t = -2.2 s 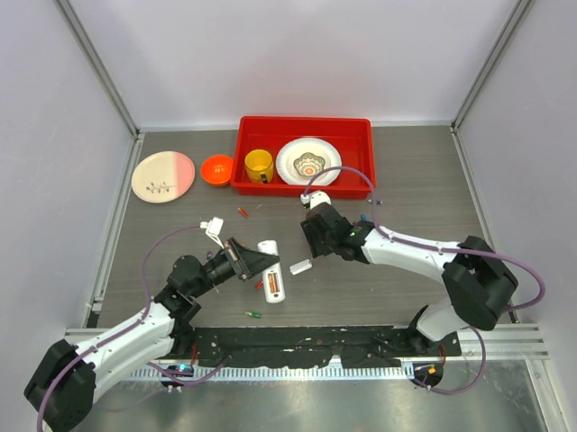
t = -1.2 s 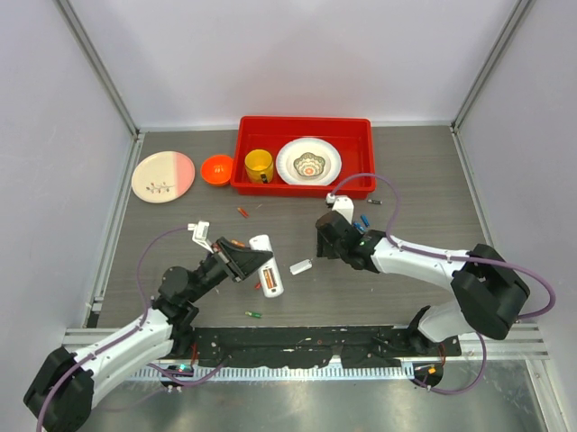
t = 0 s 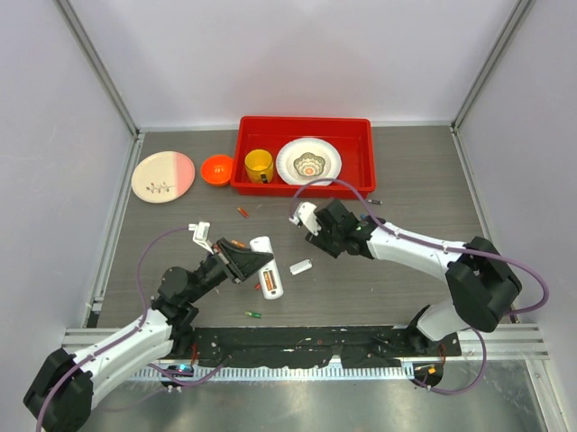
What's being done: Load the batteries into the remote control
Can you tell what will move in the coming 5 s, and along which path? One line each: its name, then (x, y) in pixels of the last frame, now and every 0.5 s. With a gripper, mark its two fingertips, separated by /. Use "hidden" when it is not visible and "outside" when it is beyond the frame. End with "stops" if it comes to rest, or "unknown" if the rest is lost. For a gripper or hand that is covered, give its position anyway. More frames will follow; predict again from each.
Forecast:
white remote control: (266, 267) (268, 268) (269, 270) (270, 271) (271, 272) (273, 275) (273, 276) (274, 276) (275, 278) (277, 280) (285, 275)
robot's left gripper: (271, 252)/(271, 253) (272, 253)/(272, 254) (273, 254)/(274, 255) (274, 255)/(275, 256) (275, 257)/(276, 257) (278, 262)/(280, 262) (279, 262)/(280, 261) (279, 262)/(280, 261) (280, 264)/(282, 264) (281, 266)/(283, 266) (289, 262)/(291, 262)
robot's right gripper: (329, 246)/(336, 233) (330, 262)/(332, 248) (329, 268)/(335, 242) (321, 209)/(347, 198) (326, 230)/(346, 233) (342, 250)/(356, 252) (341, 254)/(353, 255) (345, 255)/(350, 255) (339, 253)/(351, 255) (344, 257)/(350, 259) (343, 248)/(344, 248)

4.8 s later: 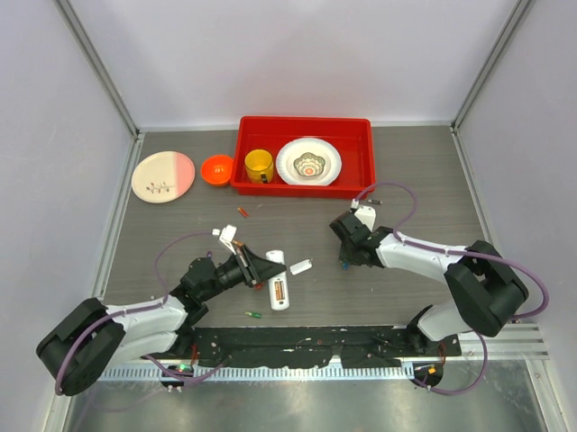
white remote control: (278, 280) (293, 270) (306, 258) (306, 254) stops
blue battery: (344, 263) (328, 246) (318, 260) (316, 261) (314, 261) (312, 263) (310, 266) (310, 266) hidden hidden (309, 263)
robot's left gripper: (283, 266)/(285, 266) (298, 256)/(299, 255) (312, 244)/(313, 242) (310, 239)/(311, 237) stops
robot's right gripper: (347, 258)/(348, 258) (328, 234)/(330, 234) (315, 249)/(316, 249) (313, 249)/(314, 249) (312, 246)/(313, 246) (310, 250)/(312, 250) (309, 258)/(310, 257) (307, 259)/(311, 258) (304, 262)/(313, 258) (302, 261)/(322, 254) (303, 246)/(330, 241)

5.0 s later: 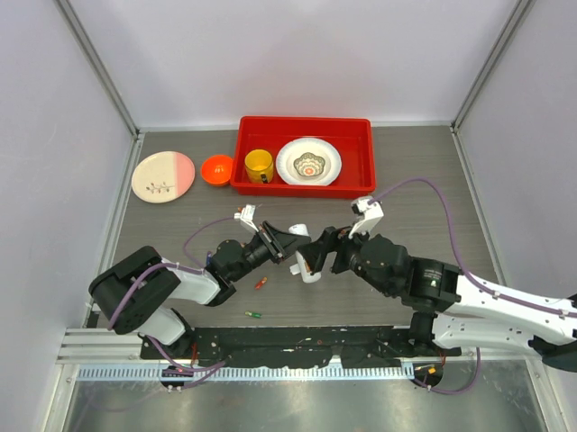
robot's right gripper: (300, 246)/(327, 239) (305, 249)/(326, 252) (301, 250)/(318, 257) (300, 249)/(314, 257) (301, 250)/(313, 259) (301, 250)/(313, 259) (303, 244)/(315, 255) stops

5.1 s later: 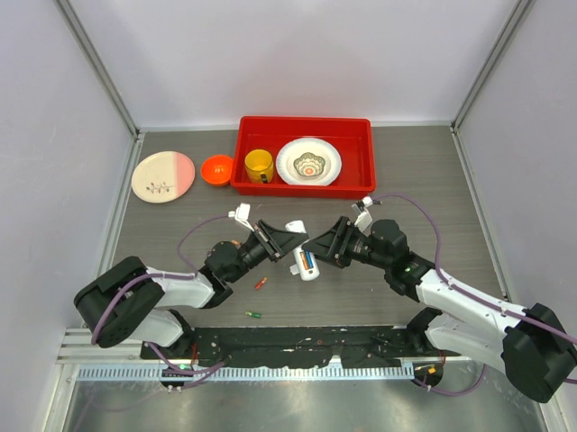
white remote control: (302, 250) (304, 246) (304, 245) (303, 243) (302, 238) (303, 241) (304, 242) (305, 243) (306, 244) (304, 247) (289, 255)
blue battery: (308, 260) (311, 256) (311, 255) (310, 253) (308, 247) (309, 251) (311, 253) (312, 254) (313, 255) (311, 258) (295, 264)
robot's left gripper: (304, 234)/(306, 233) (305, 230)/(306, 228) (305, 229)/(306, 227) (304, 228)/(306, 226) (303, 222)/(304, 221) (306, 226)/(306, 224) (306, 227)/(307, 225) (307, 228)/(307, 226) (308, 229)/(308, 227) (308, 231)/(309, 229) (298, 235)/(299, 234)
robot's right gripper: (303, 247)/(310, 254) (303, 245)/(310, 251) (304, 247)/(309, 251) (304, 246)/(310, 252) (302, 251)/(310, 255) (304, 249)/(309, 251) (307, 244)/(309, 246) (308, 245)/(311, 246) (307, 247)/(315, 250) (306, 251)/(312, 253) (319, 224)/(332, 225)

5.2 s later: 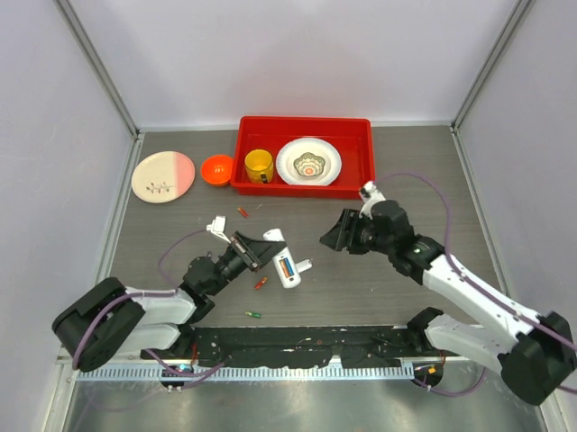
white remote control: (282, 258) (261, 261) (257, 263) (259, 263) (260, 263) stops
blue battery: (288, 267) (269, 271) (266, 273) (268, 273) stops
robot's left gripper: (284, 243)/(284, 242) (256, 243)/(255, 244) (259, 246)/(259, 246) (261, 247)/(261, 247) (262, 247)/(262, 247) stops
robot's right gripper: (321, 240)/(335, 242) (307, 270)/(321, 264) (305, 274)/(310, 271) (293, 268)/(298, 266) (287, 263)/(303, 254) (292, 253)/(307, 243) (295, 261)/(308, 252) (295, 265)/(308, 256) (300, 269)/(312, 260) (299, 269)/(310, 259) (298, 265)/(307, 258)

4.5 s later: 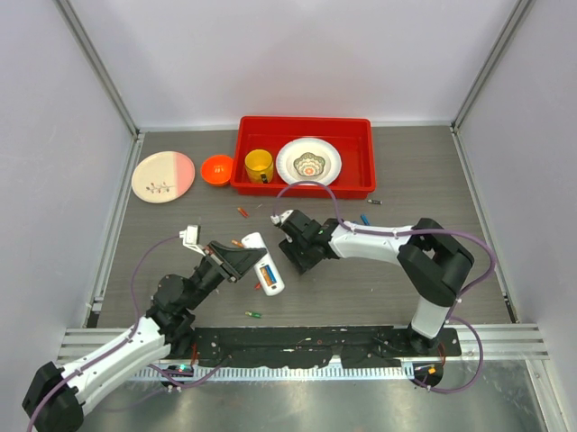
white remote control: (262, 264) (264, 264) (268, 263) (283, 257) (289, 251) (294, 250) stops
blue battery: (270, 274) (272, 274) (276, 273) (289, 266) (297, 260) hidden hidden hidden hidden hidden hidden
white battery cover: hidden hidden (305, 260) (321, 247) (310, 256) (302, 256) stops
robot's left gripper: (265, 248)/(265, 248) (265, 248)/(265, 248) (268, 249)/(269, 249) (284, 242)/(285, 241) (291, 234)/(293, 232) (293, 236)/(295, 234) (297, 237)/(298, 235) stops
robot's right gripper: (299, 269)/(310, 259) (298, 265)/(307, 258) (310, 268)/(318, 264) (322, 256)/(331, 253) (311, 263)/(320, 259) (307, 265)/(316, 262) stops

